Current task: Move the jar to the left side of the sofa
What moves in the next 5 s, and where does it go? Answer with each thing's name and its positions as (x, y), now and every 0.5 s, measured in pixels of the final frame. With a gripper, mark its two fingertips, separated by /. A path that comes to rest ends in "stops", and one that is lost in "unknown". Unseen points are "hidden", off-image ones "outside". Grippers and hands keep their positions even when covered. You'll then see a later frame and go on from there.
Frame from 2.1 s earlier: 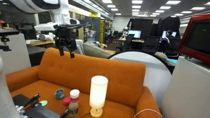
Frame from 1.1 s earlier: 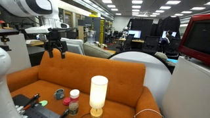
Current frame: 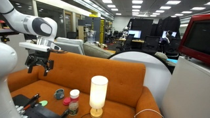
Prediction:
gripper: (46, 75)/(31, 73) (46, 75)/(32, 73) (50, 83)/(37, 81) (51, 89)/(39, 87) (51, 88)/(40, 86) (59, 92)/(48, 90) (66, 97)/(56, 97) (67, 98)/(57, 97) (69, 98)/(59, 97) (71, 103)/(62, 103) (74, 104)/(65, 104)

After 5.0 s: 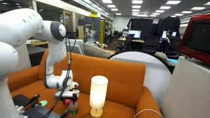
clear jar with green label: (73, 108) (73, 108) (75, 108) (77, 109) (74, 109) (67, 106) (56, 104) (54, 103) (52, 104) stops
gripper: (74, 104)/(65, 104) (74, 106)/(67, 106) (74, 107)/(71, 107) (74, 108)/(73, 108) (71, 108)/(70, 108) (63, 106)/(62, 106) (52, 104)/(51, 103) (49, 101)/(48, 101) (48, 105)/(47, 105) (45, 105)/(44, 105) (48, 104)/(46, 104)

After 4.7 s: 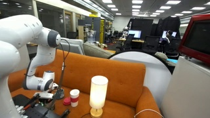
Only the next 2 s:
gripper: (46, 105)/(45, 105) (51, 103)/(46, 104) (54, 99)/(45, 100) (54, 97)/(45, 98) (53, 95)/(43, 95)

